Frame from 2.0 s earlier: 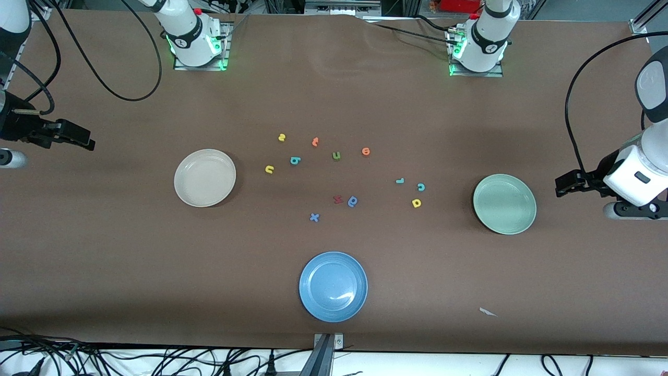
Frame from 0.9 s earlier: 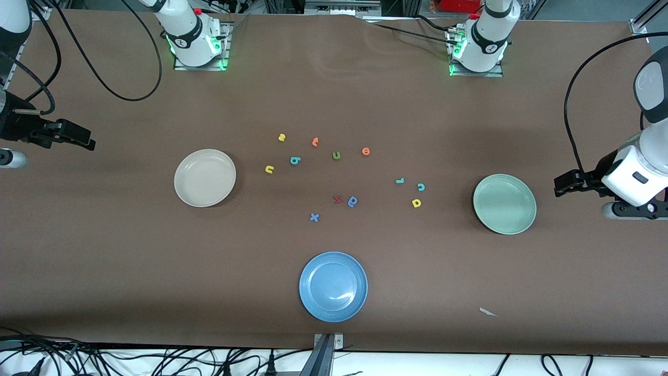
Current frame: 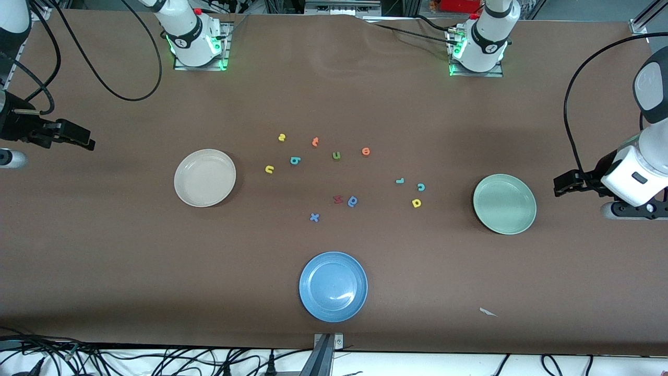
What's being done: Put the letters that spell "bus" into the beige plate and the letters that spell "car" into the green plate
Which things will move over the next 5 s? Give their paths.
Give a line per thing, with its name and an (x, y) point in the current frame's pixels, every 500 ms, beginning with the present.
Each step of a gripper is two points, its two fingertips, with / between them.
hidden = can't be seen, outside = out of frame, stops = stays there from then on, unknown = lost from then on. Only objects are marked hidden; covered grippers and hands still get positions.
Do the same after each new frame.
robot's right gripper: (52, 144)/(92, 146) (57, 136)/(96, 138) (51, 134)/(91, 136) (27, 127)/(70, 129) (36, 125)/(79, 126) (57, 132)/(99, 131) (62, 140)/(102, 140) (57, 152)/(98, 152) (50, 154)/(92, 154) stops

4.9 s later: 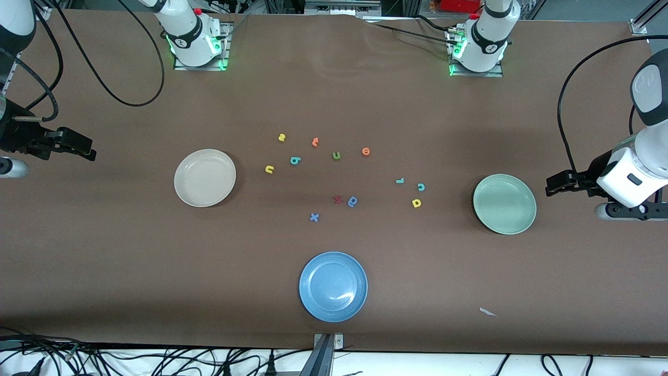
robot's left gripper: (548, 192)/(586, 193) (542, 192)/(580, 193) (515, 194)/(552, 194) (479, 186)/(512, 186) (447, 188)/(476, 185) (426, 194)/(453, 187) (413, 197)/(438, 189) (413, 191)/(433, 185) (415, 188)/(429, 184) (415, 189)/(426, 186) (417, 189)/(424, 187)
robot's right gripper: (51, 156)/(93, 157) (53, 158)/(94, 159) (56, 160)/(97, 161) (55, 161)/(97, 161) (57, 164)/(98, 164) (68, 165)/(108, 164) (110, 180)/(147, 178) (150, 187)/(184, 186) (144, 187)/(179, 188) (144, 187)/(178, 188) (139, 188)/(173, 189)

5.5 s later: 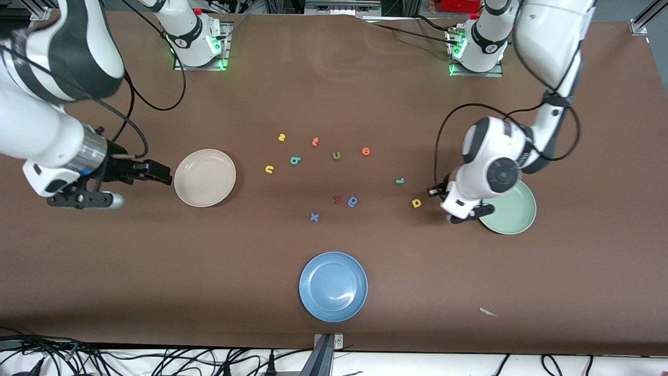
robot's left gripper: (435, 191)/(441, 189) (484, 191)/(491, 190) (488, 193)/(495, 192) (485, 201)/(493, 201) (479, 205)/(503, 202) (448, 208)/(474, 199) (440, 207)/(464, 196) (430, 203)/(454, 191) (423, 202)/(446, 189) (418, 209)/(442, 195) (401, 211)/(423, 200)
robot's right gripper: (134, 181)/(169, 181) (129, 185)/(162, 186) (132, 191)/(165, 193) (175, 197)/(207, 199) (216, 185)/(246, 189) (239, 176)/(269, 178) (251, 175)/(278, 177) (254, 173)/(281, 174) (257, 168)/(282, 169) (258, 168)/(282, 169) (268, 171)/(277, 171)

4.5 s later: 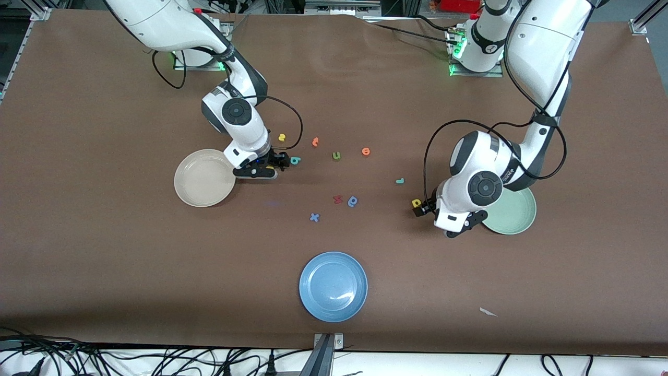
yellow letter a: (416, 203) hidden hidden hidden hidden hidden hidden (507, 198) (499, 206) stops
robot's left gripper: (418, 209)/(442, 195) (401, 211)/(423, 200) (405, 211)/(423, 201) (408, 208)/(421, 201) (411, 206)/(418, 202) (447, 207)/(455, 204) (507, 196)/(516, 194) (508, 195)/(519, 193) (484, 201)/(512, 196) (429, 191)/(454, 183) (399, 183)/(421, 174)
robot's right gripper: (258, 168)/(282, 169) (267, 170)/(278, 171) (263, 172)/(270, 172) (217, 177)/(225, 177) (204, 173)/(224, 172) (216, 169)/(244, 169) (258, 150)/(284, 153) (272, 140)/(297, 143) (271, 136)/(294, 139) (275, 137)/(292, 139) (282, 139)/(288, 139)

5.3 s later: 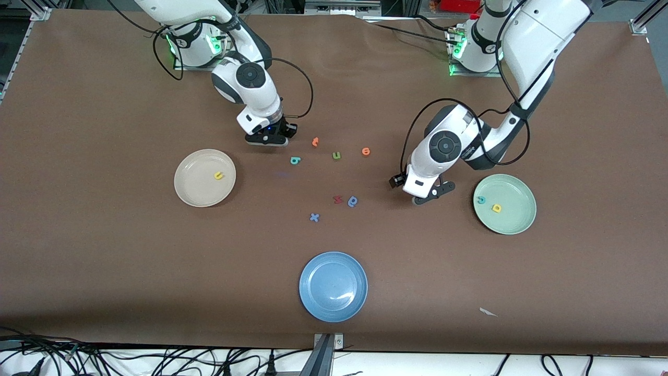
robot's left gripper: (396, 183)/(417, 174) (390, 184)/(408, 176) (394, 183)/(404, 178) (398, 187)/(405, 183) (428, 204)/(436, 200) (500, 203)/(509, 202) (515, 201)/(524, 200) (516, 212)/(543, 209) (551, 212)/(586, 208) (562, 204)/(600, 199) (551, 204)/(588, 200)
robot's right gripper: (280, 140)/(286, 140) (237, 151)/(243, 151) (210, 159)/(217, 158) (197, 160)/(220, 157) (225, 158)/(252, 157) (268, 151)/(295, 152) (281, 154)/(307, 156) (285, 155)/(310, 157) (287, 158)/(307, 159) (293, 160)/(303, 160) (290, 163)/(300, 163)

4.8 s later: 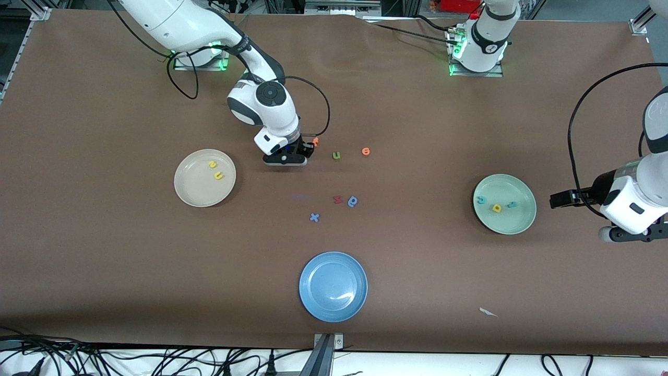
robot's right gripper: (293, 160)/(303, 161) (272, 170)/(282, 171) (222, 168)/(233, 167) (184, 169)/(195, 168) (177, 168)/(206, 164) (174, 164)/(206, 165) (116, 158)/(151, 160) (73, 144)/(111, 146) (72, 144)/(110, 145) (64, 143)/(105, 145) (63, 143)/(104, 145)

